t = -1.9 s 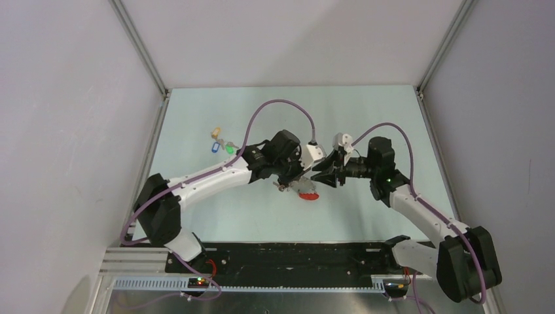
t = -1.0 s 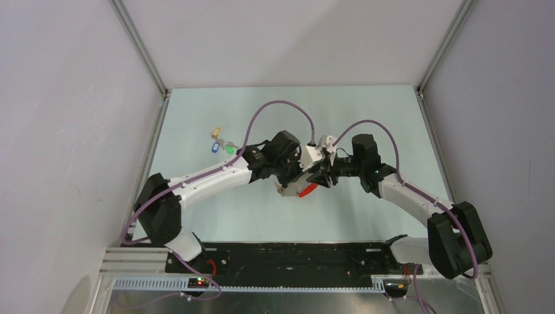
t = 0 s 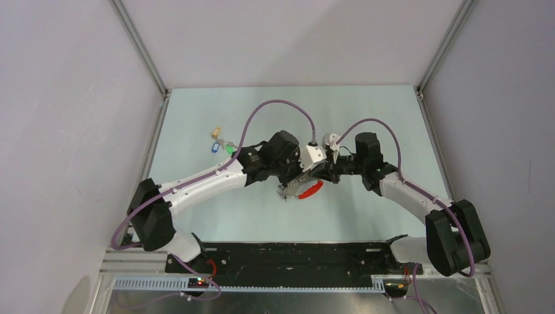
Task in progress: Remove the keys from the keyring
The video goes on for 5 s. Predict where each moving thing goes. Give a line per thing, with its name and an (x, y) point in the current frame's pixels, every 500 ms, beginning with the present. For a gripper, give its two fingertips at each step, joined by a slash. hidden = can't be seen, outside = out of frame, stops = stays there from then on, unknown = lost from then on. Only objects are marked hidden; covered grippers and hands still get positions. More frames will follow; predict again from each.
metal keyring with red grip: (303, 187) (304, 186) (305, 185) (302, 180) (301, 181) (297, 166) (297, 161) (295, 165) (289, 165) (284, 174) (284, 169)
robot's left gripper: (299, 177)/(299, 177) (296, 173)/(296, 173) (295, 172)/(295, 172) (295, 172)/(295, 172) (293, 172)/(293, 172) (288, 160)/(288, 160) (287, 154)/(287, 154) (287, 162)/(287, 162) (282, 167)/(282, 167) stops
robot's right gripper: (309, 173)/(309, 173) (312, 171)/(312, 171) (314, 170)/(314, 170) (313, 175)/(313, 171) (314, 177)/(316, 168) (309, 170)/(309, 170) (297, 177)/(298, 173) (278, 181)/(282, 171) (278, 174)/(282, 165) (281, 173)/(283, 166) (282, 172)/(284, 167)

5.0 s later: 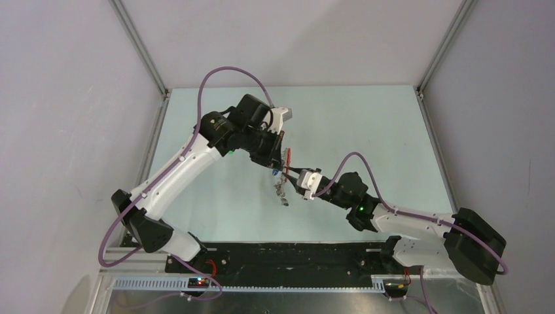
metal keyring with red grip: (284, 168) (284, 169) (286, 167) (287, 174) (291, 179) (290, 175) (277, 184) (284, 187) (287, 187) (284, 187) (281, 187)
robot's right gripper: (282, 172)/(284, 167) (284, 170)/(286, 166) (285, 167)/(285, 167) (287, 165)/(287, 165) (292, 160)/(292, 160) (296, 167)/(298, 160) (300, 165)/(302, 159) (294, 173)/(295, 169) (292, 171)/(293, 167) (292, 165)/(294, 162) (285, 174)/(286, 169)

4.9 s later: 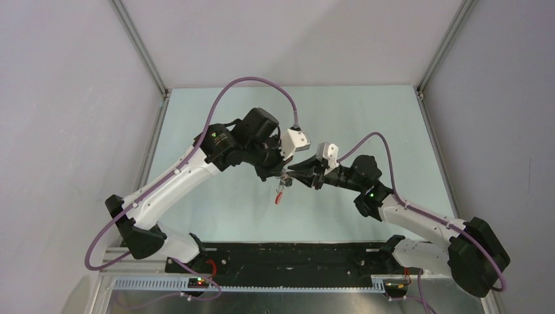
metal keyring with red grip: (282, 187) (278, 188) (279, 188) (278, 185) (288, 179) (296, 176) (300, 177) (298, 181) (286, 185) (289, 182) (286, 185)
robot's right gripper: (286, 172)/(287, 168) (284, 179)/(285, 173) (281, 180)/(283, 175) (281, 173)/(281, 171) (287, 169)/(287, 169) (294, 166)/(294, 166) (300, 161)/(300, 161) (299, 153)/(299, 153) (295, 159)/(297, 155) (286, 170)/(288, 164) (283, 174)/(284, 167)

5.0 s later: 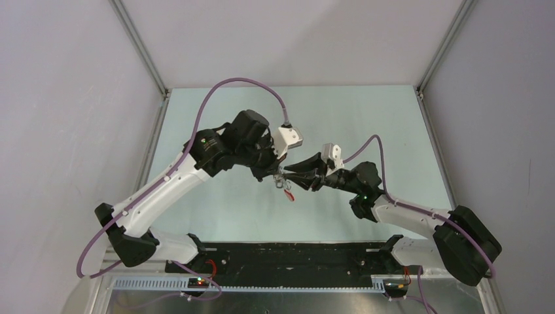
metal keyring with red grip: (285, 186) (283, 187) (284, 188) (290, 187) (290, 183) (297, 180) (297, 177) (290, 172) (281, 165) (287, 163) (285, 183)
robot's left gripper: (278, 172)/(278, 172) (279, 175)/(279, 175) (277, 175)/(277, 175) (275, 170)/(275, 170) (277, 173)/(277, 173) (283, 179)/(283, 179) (285, 172)/(285, 172) (280, 159)/(280, 159) (274, 154)/(274, 154) (275, 159)/(275, 159) (276, 168)/(276, 168)
robot's right gripper: (282, 174)/(284, 168) (280, 176)/(280, 173) (279, 176)/(279, 176) (284, 176)/(284, 176) (287, 175)/(287, 175) (291, 171)/(291, 171) (295, 164)/(295, 164) (293, 154)/(293, 154) (293, 154)/(299, 147) (299, 156)/(306, 147) (296, 163)/(302, 151)

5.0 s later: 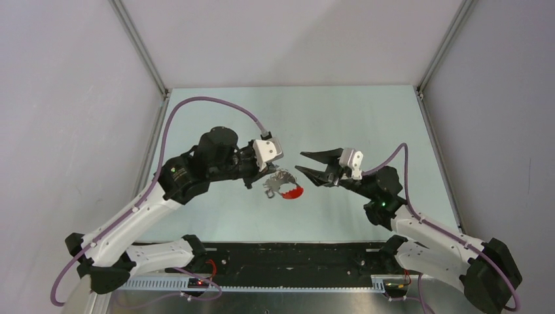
metal keyring with red grip: (285, 185) (278, 193) (284, 193) (278, 200) (273, 200) (272, 201) (273, 201) (274, 197) (276, 195) (278, 190) (282, 182)
robot's left gripper: (276, 169)/(276, 169) (278, 178)/(278, 178) (279, 179)/(279, 179) (276, 180)/(276, 180) (271, 185)/(271, 185) (273, 180)/(273, 180) (273, 181)/(273, 181) (272, 181)/(272, 181) (266, 178)/(266, 178) (274, 180)/(274, 180) (278, 173)/(278, 173)
robot's right gripper: (296, 165)/(301, 153) (294, 169)/(296, 161) (287, 180)/(287, 173) (285, 189)/(284, 179) (289, 181)/(289, 173) (281, 190)/(281, 182) (275, 189)/(275, 182) (272, 186)/(272, 186) (277, 179)/(277, 179) (276, 174)/(276, 174) (271, 164)/(271, 164)

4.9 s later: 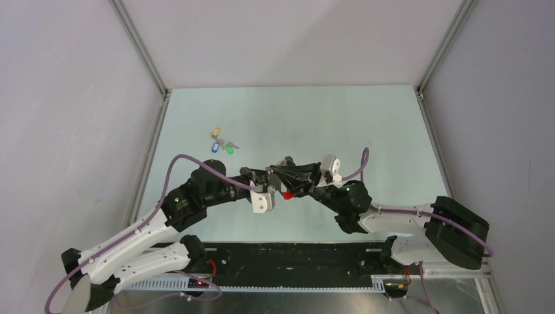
metal keyring with red grip: (282, 182) (286, 179) (278, 189) (279, 196) (281, 201) (276, 203) (271, 205) (268, 204) (268, 199) (273, 188) (302, 167)
key with blue tag: hidden hidden (271, 175) (272, 182) (273, 188) (273, 188) (273, 187) (274, 186) (271, 184) (265, 185) hidden
robot's left gripper: (278, 174)/(278, 174) (279, 171)/(279, 171) (270, 172)/(270, 172) (271, 178)/(271, 178) (275, 187)/(275, 187) (275, 185)/(275, 185) (275, 185)/(275, 185) (275, 185)/(275, 185) (274, 183)/(274, 183) (275, 194)/(275, 194) (239, 157)/(239, 157)
robot's right gripper: (270, 166)/(270, 166) (283, 156)/(283, 156) (293, 151)/(297, 146) (289, 166)/(292, 159) (282, 177)/(283, 170) (280, 182)/(281, 177) (278, 191)/(278, 183) (276, 194)/(276, 187) (274, 189)/(274, 189) (279, 174)/(279, 174) (310, 153)/(310, 153)

